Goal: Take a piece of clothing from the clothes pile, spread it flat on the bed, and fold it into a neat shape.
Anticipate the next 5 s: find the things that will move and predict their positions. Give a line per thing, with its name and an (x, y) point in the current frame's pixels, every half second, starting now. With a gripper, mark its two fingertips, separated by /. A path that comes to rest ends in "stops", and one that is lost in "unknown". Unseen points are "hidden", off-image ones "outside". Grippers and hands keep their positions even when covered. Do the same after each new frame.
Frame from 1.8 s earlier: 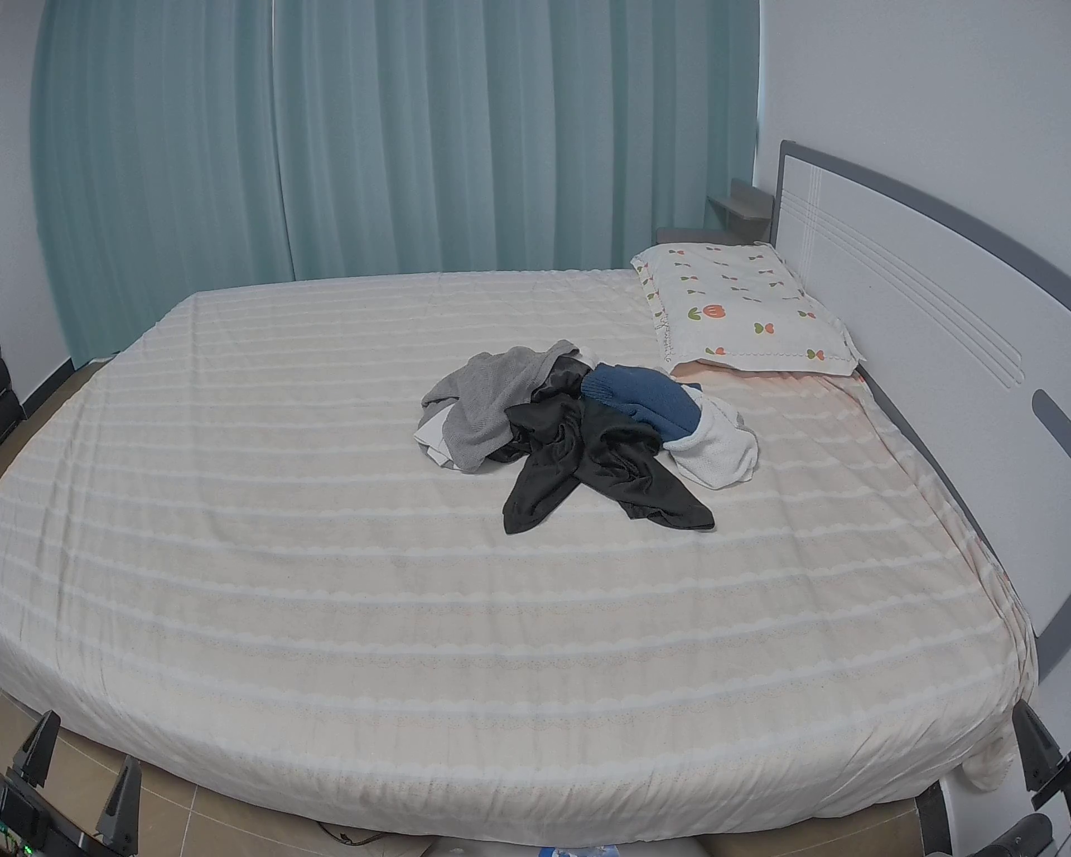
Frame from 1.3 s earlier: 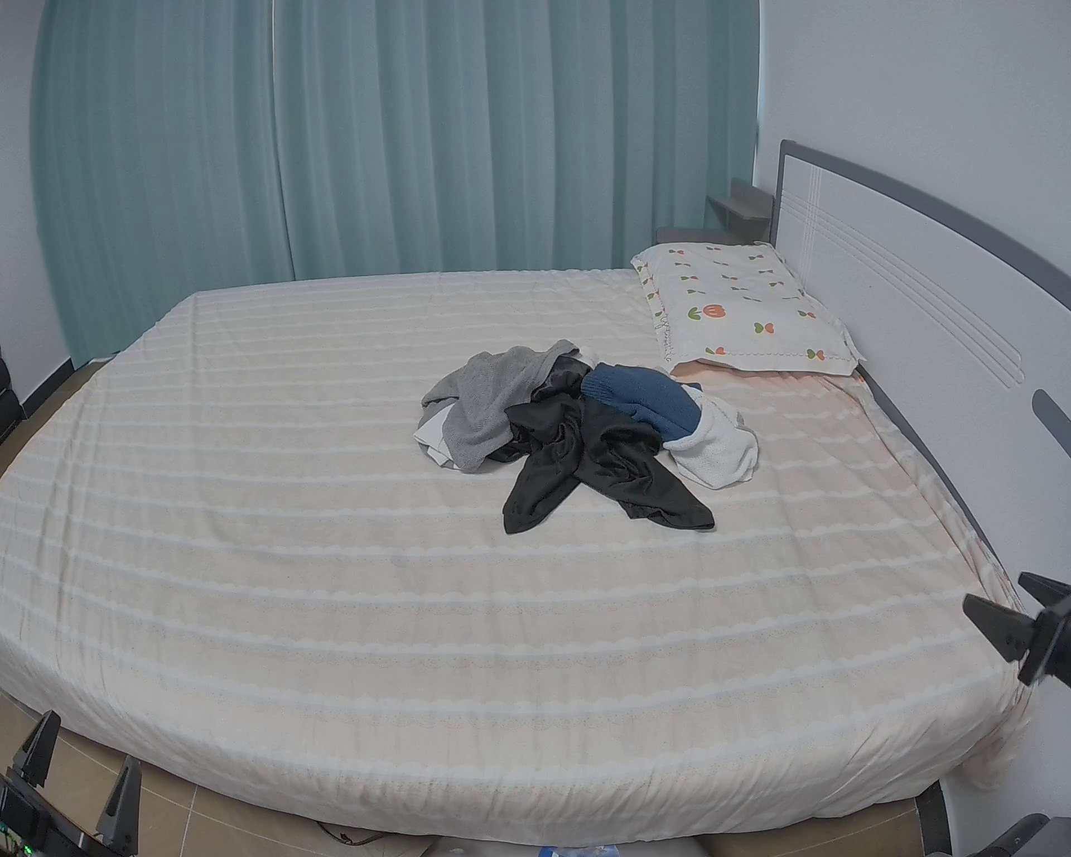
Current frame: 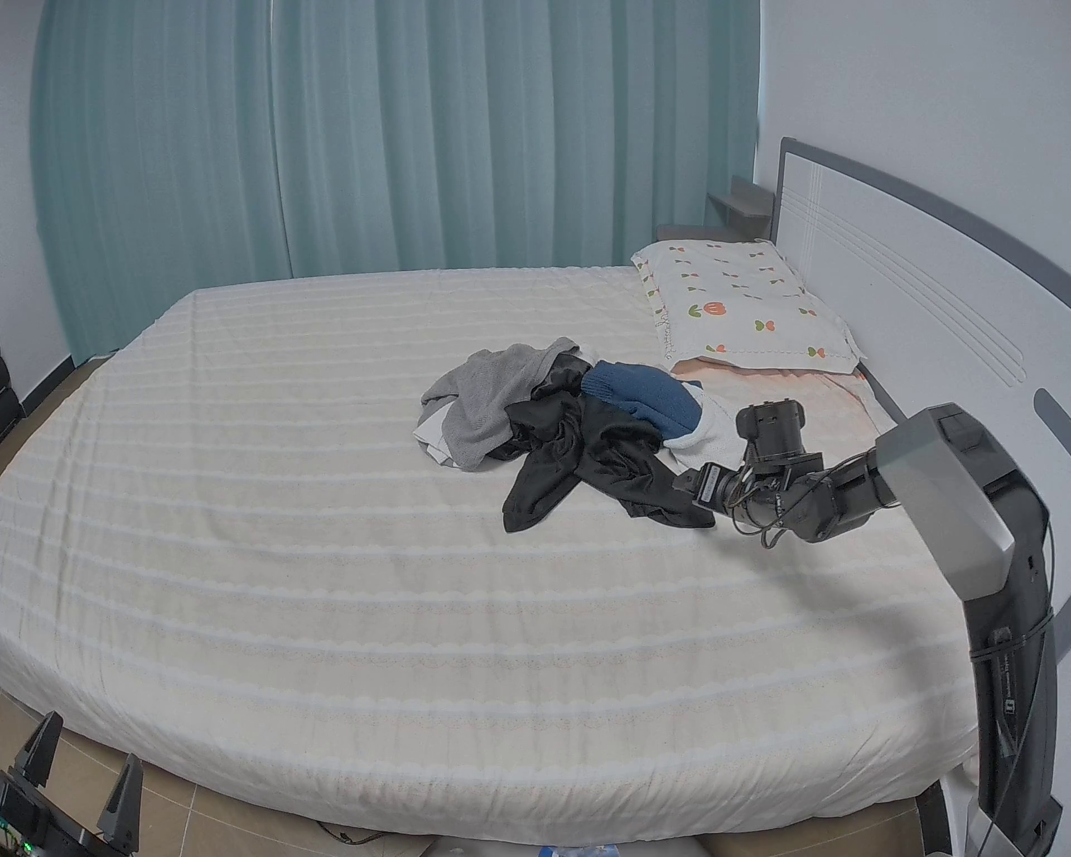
black T-shirt: (594, 457) (594, 457) (594, 456) (592, 455) (592, 457) (628, 463) (668, 453) (683, 442) (684, 432) (688, 412) (689, 396)
robot's left gripper: (60, 716)/(134, 757) (58, 716)/(132, 758) (57, 716)/(131, 757) (56, 715)/(130, 757) (55, 714)/(131, 758) (8, 667)/(69, 719) (41, 558)/(104, 602) (258, 558)/(346, 603) (431, 604)/(519, 637) (493, 597)/(575, 618) (519, 592)/(595, 609)
robot's right gripper: (677, 482)/(735, 506) (662, 492)/(719, 515) (660, 498)/(702, 515) (686, 478)/(689, 480) (699, 487)/(702, 490) (743, 380)/(746, 384) (756, 275)/(758, 280) (769, 196)/(771, 202) (772, 185)/(773, 191) (771, 147)/(773, 153) (756, 114)/(758, 120)

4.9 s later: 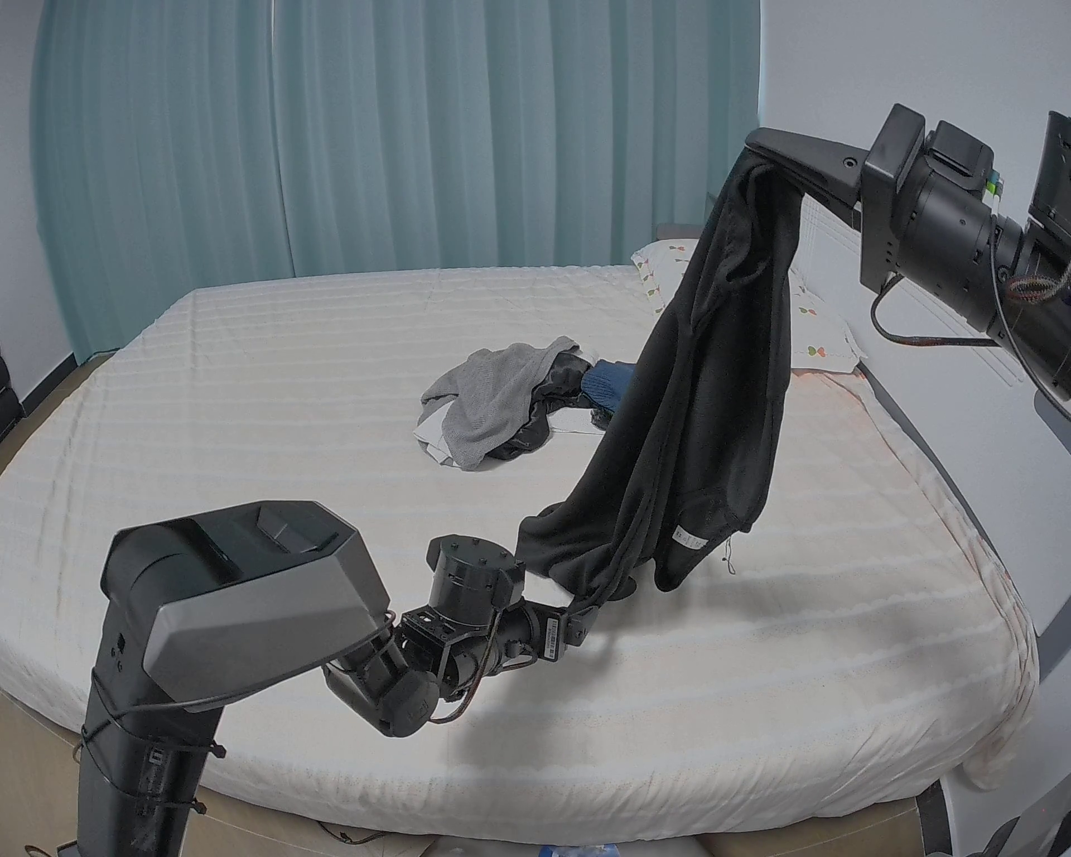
black T-shirt: (690, 395) (685, 399) (681, 403) (688, 475) (666, 523) (623, 556) (588, 581) (585, 577) (593, 574) (607, 572) (618, 576)
robot's left gripper: (515, 592)/(592, 609) (550, 596)/(624, 606) (575, 604)/(579, 604) (514, 553)/(519, 552) (403, 368)/(407, 365) (400, 460)/(404, 457) (422, 553)/(426, 550) (427, 553)/(430, 550) (419, 541)/(422, 537) (415, 533)/(418, 530) (412, 527)/(415, 524)
robot's right gripper: (759, 119)/(761, 125) (746, 99)/(748, 106) (752, 128)/(754, 134) (768, 222)/(771, 227) (819, 167)/(821, 171) (768, 383)/(770, 386) (738, 482)/(740, 486) (734, 495)/(736, 499) (736, 493)/(738, 496) (741, 483)/(743, 486) (742, 470)/(744, 473)

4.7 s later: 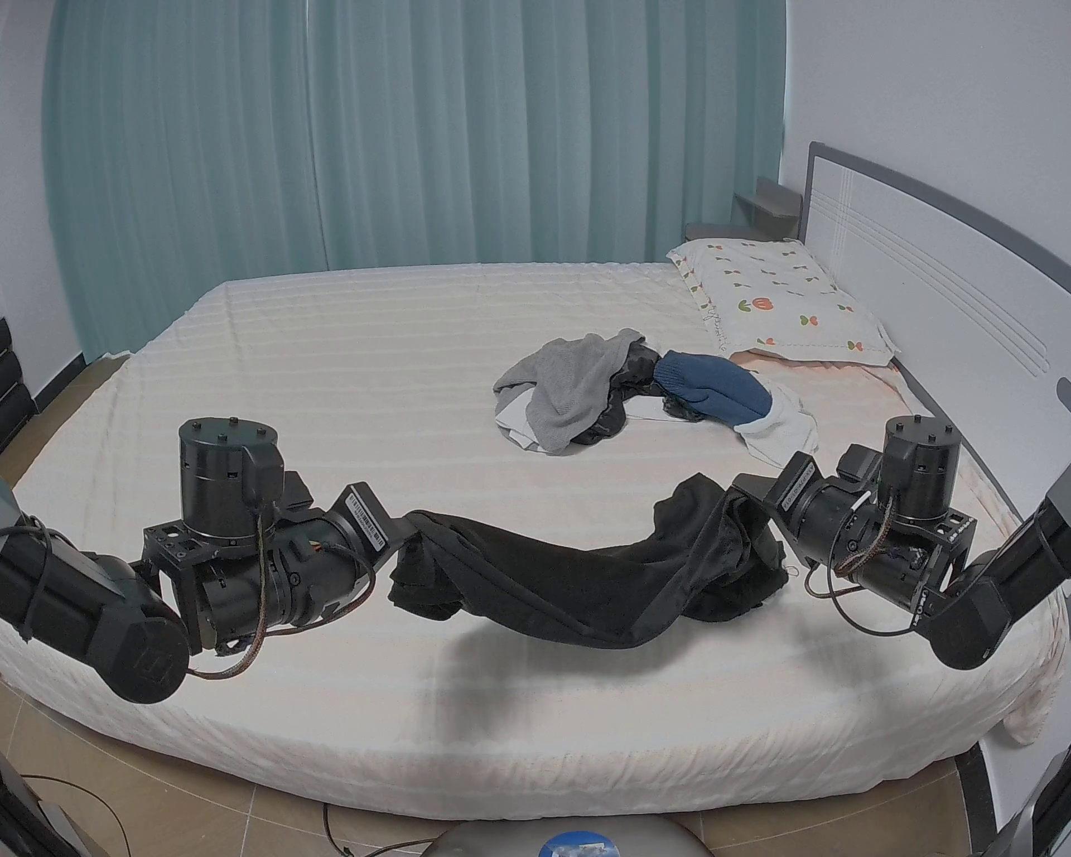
black T-shirt: (609, 572) (624, 579) (629, 581) (631, 584) (633, 589) (630, 590) (611, 566) (644, 502) (654, 422) (643, 462) (637, 511)
robot's left gripper: (414, 531)/(417, 527) (411, 529)/(415, 525) (404, 522)/(407, 519) (401, 530)/(405, 527) (403, 532)/(407, 529) (406, 536)/(409, 533) (388, 512)/(392, 508) (337, 446)/(341, 442) (322, 341)/(326, 336) (361, 361)/(364, 356) (391, 397)/(394, 393)
robot's right gripper: (741, 474)/(744, 477) (744, 462)/(746, 465) (751, 447)/(753, 451) (755, 441)/(757, 444) (755, 442)/(757, 446) (756, 443)/(758, 447) (795, 392)/(797, 396) (881, 212)/(882, 218) (907, 65)/(909, 71) (834, 132)/(836, 136) (786, 186)/(788, 190)

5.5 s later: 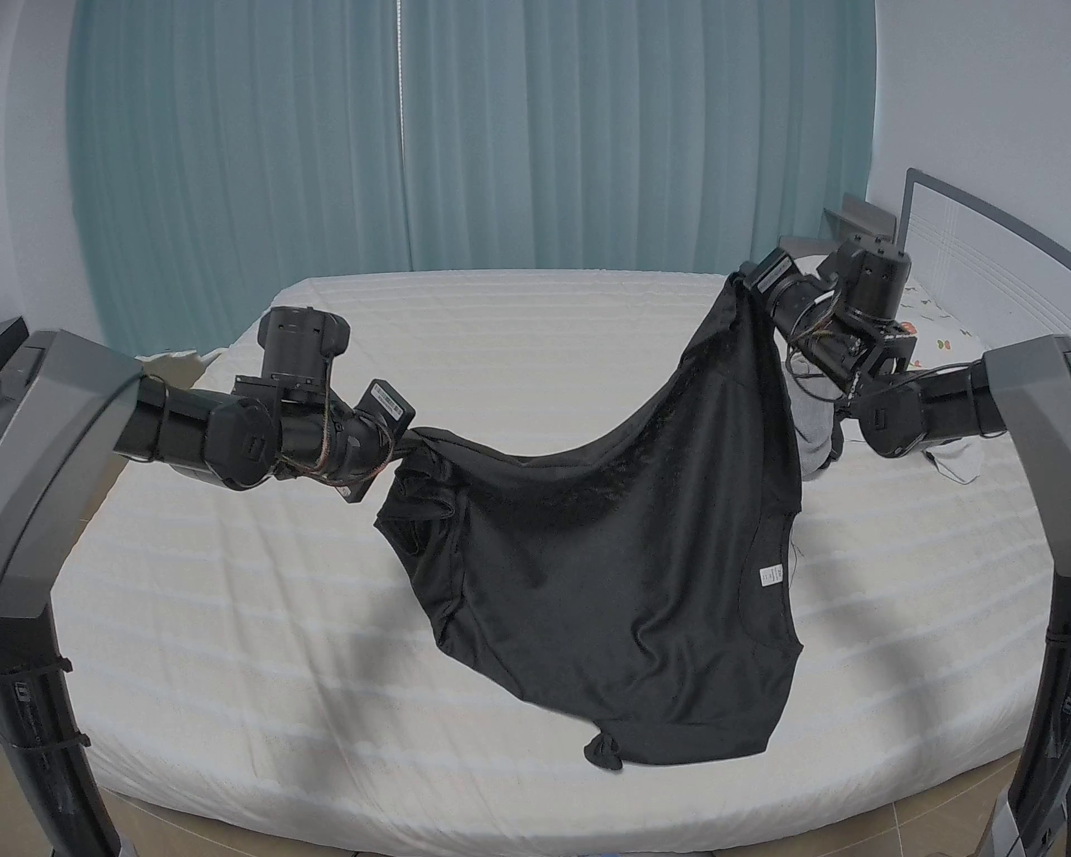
black T-shirt: (633, 561) (616, 595) (606, 616) (605, 614) (603, 604) (601, 582) (599, 567) (604, 569) (618, 574) stops
robot's left gripper: (419, 456)/(422, 452) (424, 531)/(443, 507) (388, 561)/(431, 499) (361, 601)/(405, 536) (369, 666)/(416, 607) (368, 679)/(417, 621) (370, 674)/(418, 616) (371, 673)/(418, 615) (385, 632)/(435, 577) (433, 575)/(488, 523) (452, 567)/(502, 522)
robot's right gripper: (747, 276)/(749, 279) (709, 403)/(726, 419) (719, 458)/(766, 496) (745, 501)/(791, 544) (738, 610)/(783, 649) (701, 670)/(754, 700) (691, 657)/(742, 685) (742, 682)/(745, 683) (791, 669)/(795, 670) (794, 667)/(797, 668) (790, 675)/(793, 676)

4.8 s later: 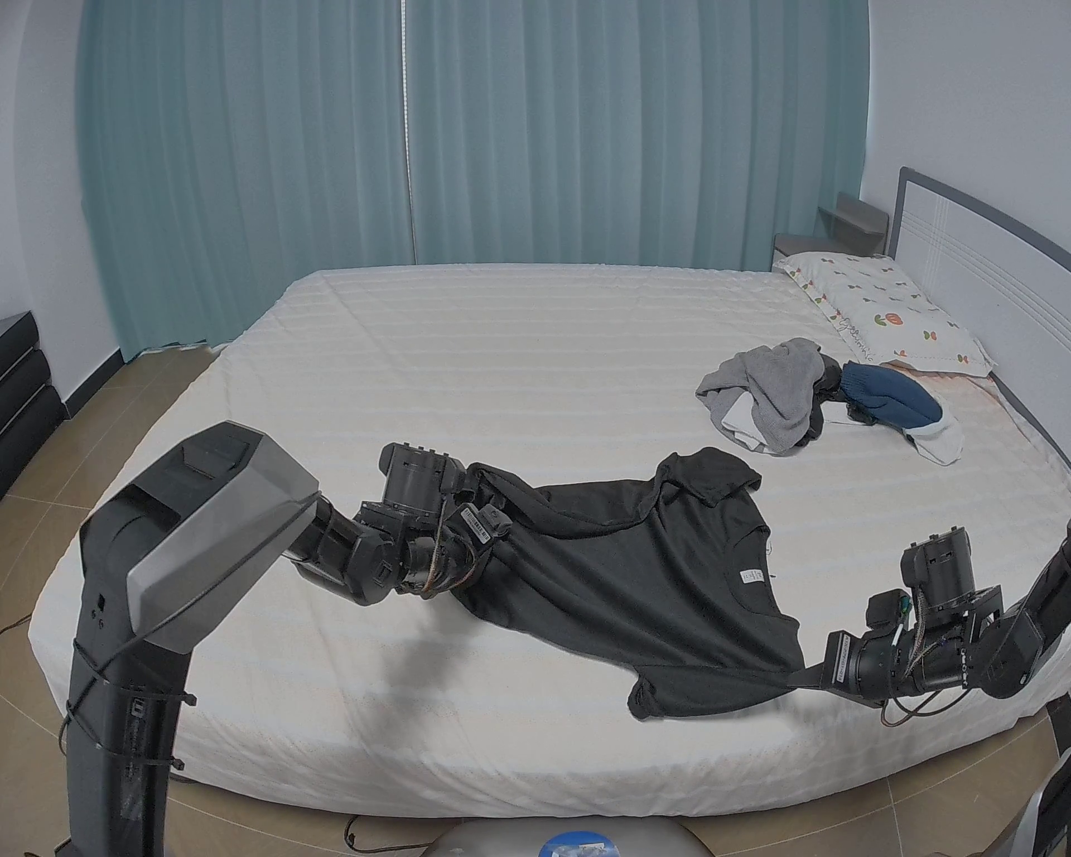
black T-shirt: (623, 577) (623, 577) (616, 574) (588, 571) (570, 573) (566, 593) (567, 607) (567, 608) (567, 608) (565, 608) (556, 608)
robot's left gripper: (451, 572)/(506, 524) (447, 522)/(451, 519) (369, 473)/(371, 470) (301, 484)/(304, 482) (278, 527)/(281, 525) (263, 560)/(267, 556) (241, 581)/(291, 540) (306, 540)/(358, 494) (355, 575)/(408, 529) (376, 605)/(434, 563) (312, 649)/(374, 612)
robot's right gripper: (791, 674)/(794, 675) (790, 677)/(793, 678) (790, 664)/(793, 666) (802, 647)/(805, 649) (817, 619)/(819, 621) (816, 646)/(820, 648) (776, 662)/(830, 680) (774, 663)/(828, 679) (772, 666)/(826, 682) (770, 669)/(825, 685) (766, 676)/(821, 690)

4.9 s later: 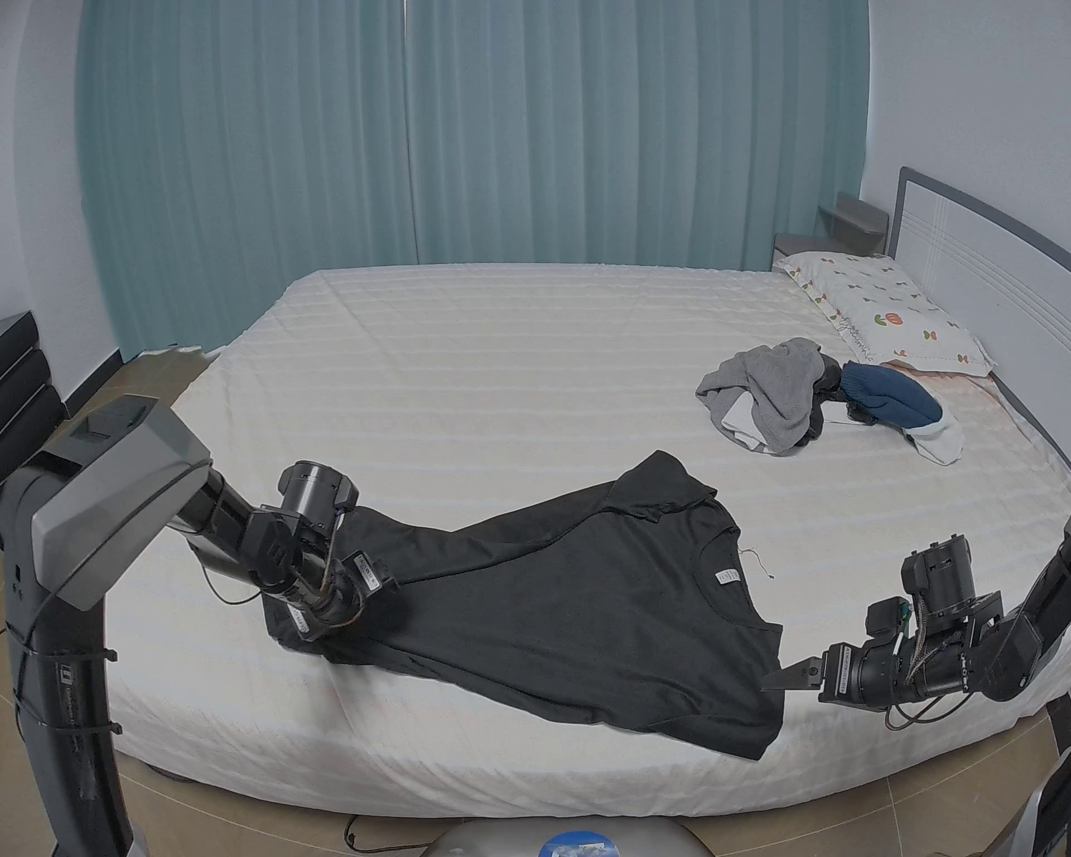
black T-shirt: (559, 608) (550, 609) (549, 609) (548, 610) (541, 616) (535, 622) (530, 628) (524, 621) (515, 602) (508, 593) (505, 593)
robot's left gripper: (325, 636)/(385, 597) (280, 680)/(345, 646) (269, 665)/(328, 626) (298, 665)/(304, 661) (266, 694)/(269, 692) (245, 715)/(248, 714) (233, 729)/(237, 727) (238, 731)/(241, 729) (241, 714)/(244, 712) (244, 717)/(247, 716) (246, 721)/(249, 719)
robot's right gripper: (766, 675)/(821, 689) (766, 678)/(821, 691) (764, 679)/(820, 691) (764, 677)/(819, 690) (760, 675)/(816, 689) (746, 656)/(802, 675) (732, 642)/(788, 662) (769, 600)/(772, 601) (757, 525)/(760, 527) (744, 487)/(746, 488) (717, 489)/(764, 521)

